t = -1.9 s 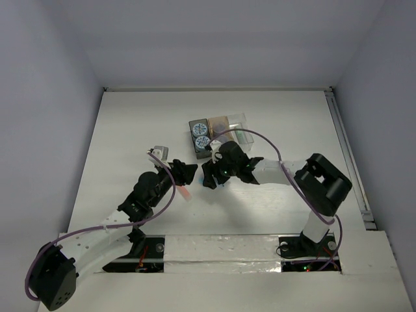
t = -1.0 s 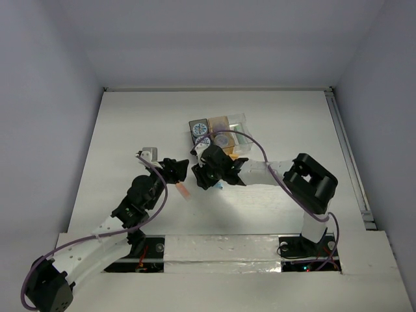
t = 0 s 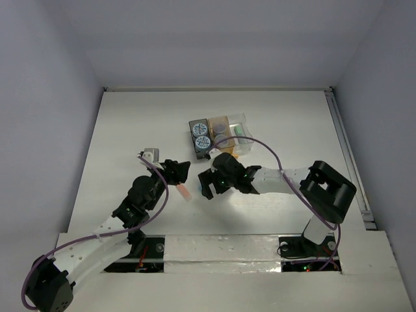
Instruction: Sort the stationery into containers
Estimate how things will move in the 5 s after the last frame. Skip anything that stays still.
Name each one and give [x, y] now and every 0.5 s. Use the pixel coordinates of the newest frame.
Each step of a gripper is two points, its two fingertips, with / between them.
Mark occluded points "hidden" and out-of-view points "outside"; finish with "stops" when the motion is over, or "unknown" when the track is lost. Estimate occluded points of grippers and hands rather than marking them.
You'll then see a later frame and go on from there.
blue highlighter: hidden hidden [209, 173] hidden hidden hidden hidden [207, 155] [204, 156] [200, 159] [196, 161]
blue highlighter cap: [203, 189] [203, 183] [203, 178] [205, 179] stops
robot's left gripper: [177, 161]/[188, 162] [179, 161]/[190, 162] [180, 161]/[191, 162] [180, 162]/[190, 163] [180, 162]/[190, 163] [181, 162]/[191, 163] [182, 163]/[192, 164] [188, 169]/[197, 170] [197, 168]/[205, 169] [200, 167]/[207, 168] [202, 167]/[204, 167]
robot's right gripper: [203, 192]/[218, 182] [206, 172]/[223, 166] [203, 175]/[220, 171] [199, 165]/[216, 162] [206, 167]/[213, 166] [208, 172]/[219, 169] [210, 167]/[215, 166] [209, 157]/[214, 156] [200, 154]/[205, 154] [197, 154]/[201, 154] [193, 158]/[198, 157]

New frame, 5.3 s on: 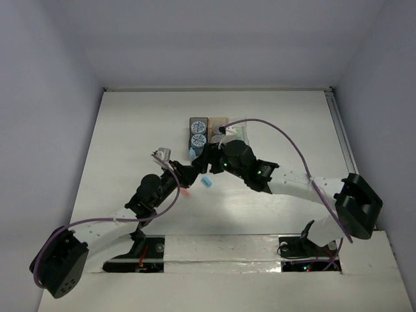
blue highlighter: [194, 161] [181, 159] [180, 160] [180, 161] [181, 161] [181, 161] [182, 161] [182, 162] [183, 162] [188, 163] [195, 165]
blue highlighter cap: [206, 182] [206, 182] [206, 182] [206, 180] [207, 174] hidden [203, 173] hidden [201, 174] [207, 143] [205, 136]
robot's left gripper: [198, 166]/[200, 167] [185, 165]/[187, 166] [184, 166]/[187, 167] [184, 166]/[187, 167] [185, 167]/[187, 168] [185, 167]/[188, 168] [186, 168]/[188, 168] [186, 168]/[189, 169] [187, 168]/[189, 169] [192, 171]/[195, 172] [203, 172]/[204, 174]
robot's right gripper: [193, 160]/[206, 158] [200, 185]/[212, 181] [193, 195]/[206, 192] [195, 184]/[209, 183] [196, 174]/[210, 173] [202, 177]/[210, 177] [202, 178]/[207, 178] [198, 175]/[207, 174] [199, 172]/[202, 172] [208, 143]/[211, 143] [205, 133]/[206, 132]

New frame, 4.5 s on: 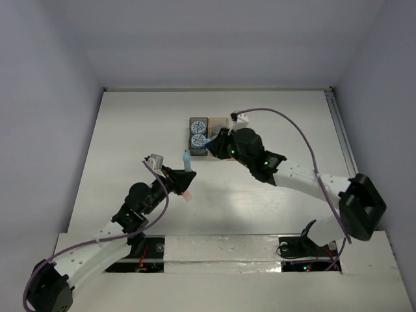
blue highlighter: [188, 163] [195, 165] [197, 166] [198, 166] [198, 166] [198, 166] [198, 166] [198, 164] [201, 163] [204, 163] [207, 164]
blue highlighter cap: [207, 143] [205, 136] [200, 140] [196, 143] [195, 144] [196, 142] [195, 147] [196, 150] [200, 150] [201, 152] [206, 152]
robot's left gripper: [193, 171]/[195, 172] [203, 172]/[204, 174] [205, 174]/[205, 176] [206, 175]/[206, 176] [207, 175]/[207, 176] [207, 175]/[207, 176] [206, 174]/[207, 176] [206, 173]/[207, 175] [209, 172]/[210, 173] [213, 172]/[213, 174] [215, 175]/[216, 176]
robot's right gripper: [208, 143]/[211, 143] [205, 133]/[206, 132] [199, 140]/[200, 138] [196, 142]/[196, 141] [194, 142]/[195, 141] [195, 141]/[196, 139] [194, 148]/[194, 147] [194, 152]/[194, 151] [198, 152]/[198, 151] [198, 154]/[199, 152] [204, 156]/[204, 155]

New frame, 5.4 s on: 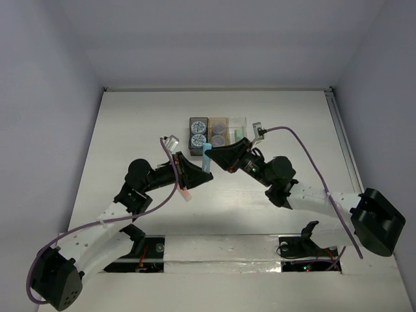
blue highlighter: [206, 162] [205, 161] [205, 160] [204, 161] [220, 147] [240, 127] [244, 136] hidden [240, 137] stops
blue highlighter cap: [207, 150] [207, 150] [207, 148] [207, 147] [222, 133] [241, 116] [243, 131] hidden [239, 132] stops
orange highlighter: [183, 191] [183, 191] [183, 191] [183, 191] [183, 191] [183, 191] [183, 191] [183, 191] [183, 189] [184, 191] [200, 172]
robot's left gripper: [211, 172]/[212, 174] [209, 171]/[210, 172] [208, 169]/[209, 170] [208, 165]/[209, 167] [191, 154]/[197, 164] [184, 167]/[194, 170] [172, 176]/[182, 173] [167, 181]/[177, 176] [151, 166]/[160, 162] [142, 163]/[151, 160] [161, 166]/[169, 165]
robot's right gripper: [205, 155]/[205, 153] [203, 155]/[204, 154] [202, 154]/[203, 153] [205, 149]/[206, 148] [214, 144]/[216, 144] [239, 115]/[242, 115] [233, 123]/[248, 123] [213, 146]/[213, 146] [178, 192]/[190, 181] [177, 189]/[181, 184] [193, 176]/[197, 173]

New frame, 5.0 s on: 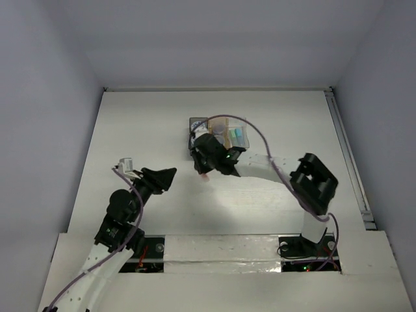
orange highlighter: [202, 171] [193, 160] [190, 164] [185, 168] [188, 170] [188, 171] stops
robot's left gripper: [168, 170]/[175, 168] [187, 180]/[194, 180] [188, 176]/[196, 176] [189, 172]/[195, 172] [191, 173]/[193, 173] [191, 174]/[193, 174] stops
robot's right gripper: [196, 167]/[200, 165] [189, 153]/[193, 152] [186, 158]/[189, 157] [181, 164]/[185, 163] [184, 164]/[188, 164] [204, 155]/[208, 154] [230, 165]/[244, 166] [227, 156]/[238, 156] [215, 173]/[223, 169] [206, 191]/[219, 179] [205, 193]/[219, 188]

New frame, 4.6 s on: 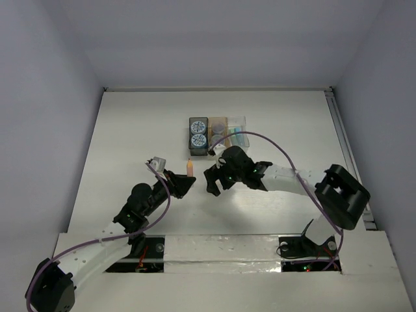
orange highlighter cap: hidden hidden [213, 182] [211, 184] [209, 178] [207, 157] [203, 145] [198, 147] [194, 150] [194, 156] [195, 157]
robot's left gripper: [192, 176]/[195, 177] [192, 176]/[194, 177] [192, 176]/[194, 177] [192, 176]/[194, 177] [192, 176]/[194, 177] [195, 178]/[197, 179] [202, 177]/[203, 178] stops
robot's right gripper: [207, 190]/[220, 179] [205, 195]/[219, 191] [202, 190]/[213, 188] [204, 186]/[213, 184] [204, 183]/[208, 183] [208, 173]/[211, 172] [200, 140]/[202, 139] [195, 145]/[196, 144] [193, 149]/[193, 148] [193, 156]/[194, 154] [193, 160]/[192, 158]

